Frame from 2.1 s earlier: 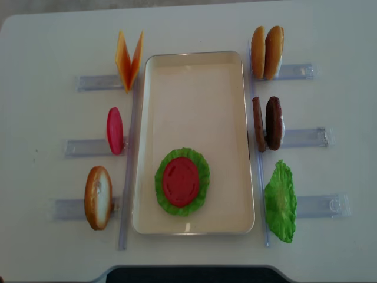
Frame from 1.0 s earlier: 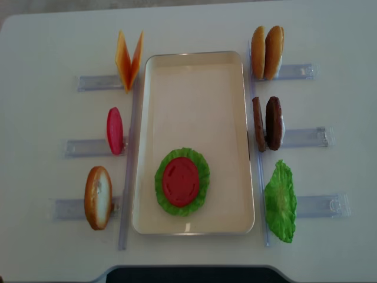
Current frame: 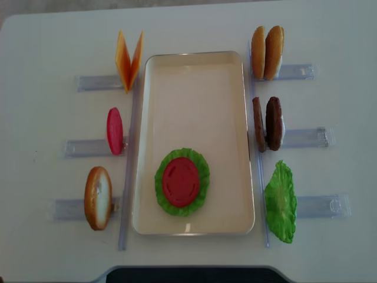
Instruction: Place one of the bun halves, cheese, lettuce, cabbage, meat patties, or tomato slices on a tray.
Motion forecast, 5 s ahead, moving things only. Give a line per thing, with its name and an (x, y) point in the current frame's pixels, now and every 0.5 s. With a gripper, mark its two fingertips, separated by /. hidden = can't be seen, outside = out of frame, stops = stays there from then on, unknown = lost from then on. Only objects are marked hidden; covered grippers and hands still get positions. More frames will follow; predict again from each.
black robot gripper: outside outside (342, 87)/(359, 85) (304, 105)/(319, 103) (280, 105)/(295, 104) (269, 92)/(285, 91) (258, 110)/(275, 108) (250, 113)/(270, 111) (247, 112)/(269, 109) (249, 114)/(270, 111) (249, 122)/(269, 118)

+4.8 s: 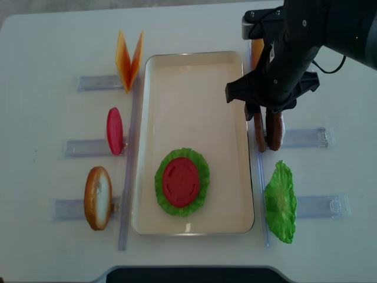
brown meat patty: (259, 124) (259, 124) (260, 125) (262, 125) (264, 123) (271, 113) (278, 103) (279, 117) (254, 158) (223, 199) (176, 220)
black robot gripper: (249, 120)/(269, 117) (248, 125)/(268, 121) (250, 125)/(267, 122) (255, 123)/(266, 120) (259, 118)/(267, 117) (268, 107)/(275, 106) (276, 96)/(284, 94) (279, 109)/(286, 107) (252, 152)/(260, 149) (220, 196)/(227, 194) (177, 212)/(184, 213)

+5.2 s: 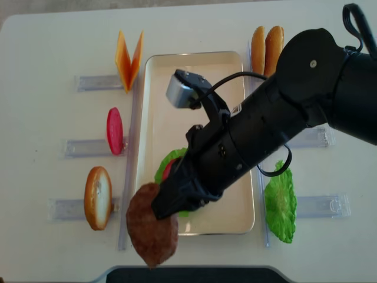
brown meat patty: (152, 225) (152, 187) (160, 184) (168, 181) (175, 177) (178, 179) stops
black robot gripper: (157, 213)/(163, 216) (159, 173)/(165, 177) (167, 170)/(171, 174) (175, 167)/(178, 171) (181, 163)/(185, 168) (184, 166)/(188, 170) (184, 166)/(188, 170) (183, 165)/(189, 170) (181, 163)/(190, 170) (181, 160)/(190, 167) (185, 145)/(195, 150)

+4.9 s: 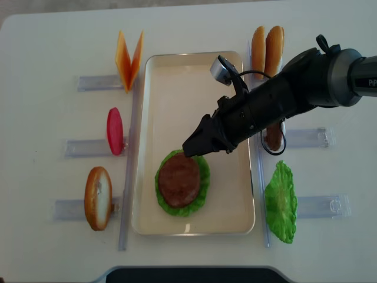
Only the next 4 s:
black robot gripper: (184, 149)/(194, 154) (193, 122)/(203, 127) (256, 108)/(263, 113) outside outside outside outside outside outside

